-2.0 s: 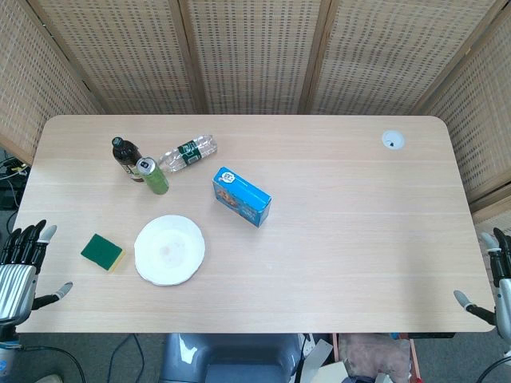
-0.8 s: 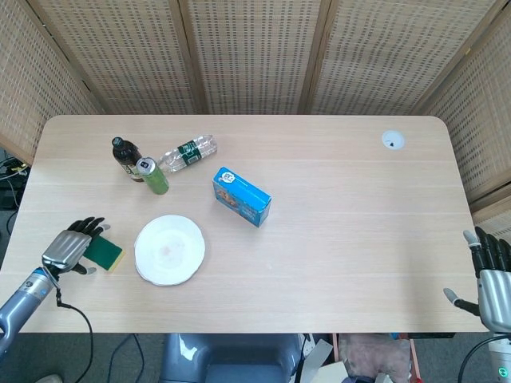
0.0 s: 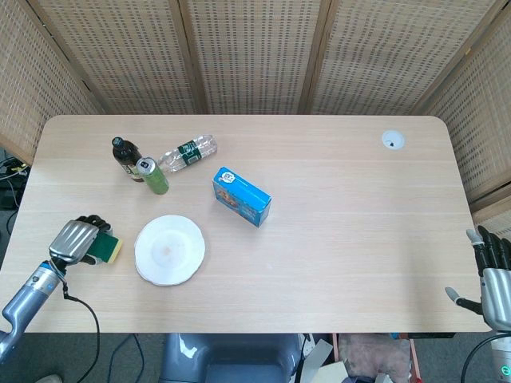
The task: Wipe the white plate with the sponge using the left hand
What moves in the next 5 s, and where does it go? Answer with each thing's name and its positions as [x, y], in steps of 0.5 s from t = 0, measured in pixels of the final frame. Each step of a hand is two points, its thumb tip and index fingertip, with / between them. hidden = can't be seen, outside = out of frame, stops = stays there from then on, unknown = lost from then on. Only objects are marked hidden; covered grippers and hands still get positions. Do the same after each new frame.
green and yellow sponge: [101, 247] [145, 247] [160, 259] [174, 256] [176, 244] [179, 244] [168, 253] [181, 252] [173, 259] [166, 255] [156, 264]
white plate: [169, 250] [169, 250] [169, 250] [181, 248] [187, 248] [188, 249] [186, 253] [185, 254] [172, 261] [166, 264] [165, 264]
left hand: [99, 261]/[111, 232] [141, 263]/[157, 234] [156, 272]/[172, 245] [172, 269]/[188, 243] [173, 258]/[189, 232] [176, 257]/[192, 232] [164, 267]/[182, 241] [178, 264]/[195, 240] [169, 272]/[188, 247] [162, 269]/[180, 243] [152, 278]/[171, 252]

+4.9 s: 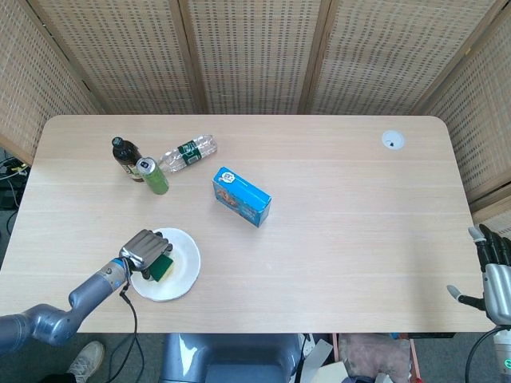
green and yellow sponge: [155, 264] [161, 262] [181, 246] [179, 250] [172, 257] [166, 260] [175, 250] [180, 246] [175, 251] [177, 246] [175, 249]
white plate: [165, 264] [166, 264] [176, 253] [176, 253] [174, 255] [171, 256] [178, 249] [181, 247] [175, 253] [172, 255] [166, 262]
left hand: [151, 278]/[170, 252] [158, 275]/[176, 251] [179, 259]/[195, 234] [176, 263]/[193, 238] [169, 270]/[186, 245] [163, 273]/[180, 248] [172, 262]/[188, 238] [177, 259]/[192, 234] [172, 264]/[187, 239] [175, 259]/[191, 234] [172, 262]/[188, 237]

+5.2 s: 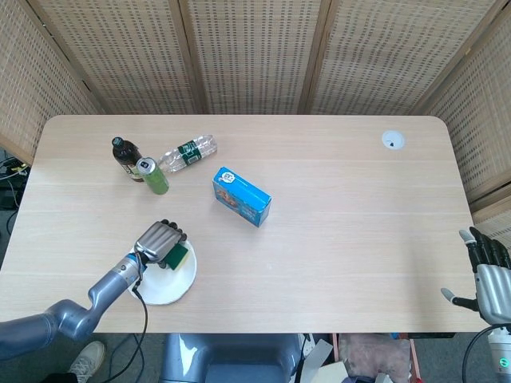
green and yellow sponge: [170, 254] [157, 266] [152, 263] [168, 253] [169, 252] [175, 251] [192, 252] [191, 249] [186, 247] [182, 244] [143, 223]
white plate: [161, 267] [161, 267] [164, 265] [176, 256] [179, 254] [188, 249] [190, 248] stops
left hand: [167, 266]/[184, 242] [152, 280]/[171, 254] [149, 276]/[167, 251] [164, 266]/[181, 241] [166, 265]/[183, 239] [173, 264]/[189, 239] [190, 265]/[206, 240] [188, 262]/[204, 237] [184, 259]/[199, 235] [180, 257]/[194, 232] [143, 238]/[154, 210]

